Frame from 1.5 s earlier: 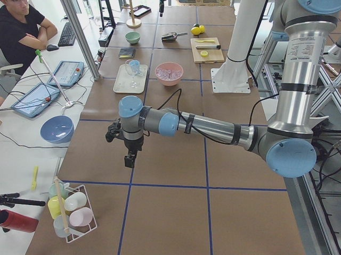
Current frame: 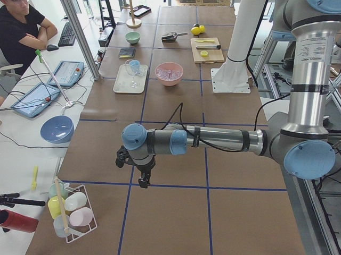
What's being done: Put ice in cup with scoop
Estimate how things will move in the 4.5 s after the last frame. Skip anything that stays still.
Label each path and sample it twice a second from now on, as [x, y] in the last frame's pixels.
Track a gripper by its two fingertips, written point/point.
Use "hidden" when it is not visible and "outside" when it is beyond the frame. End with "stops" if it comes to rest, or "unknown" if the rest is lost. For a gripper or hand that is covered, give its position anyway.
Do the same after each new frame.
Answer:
robot's right gripper: [164, 3]/[165, 1] [168, 3]/[169, 0] stops

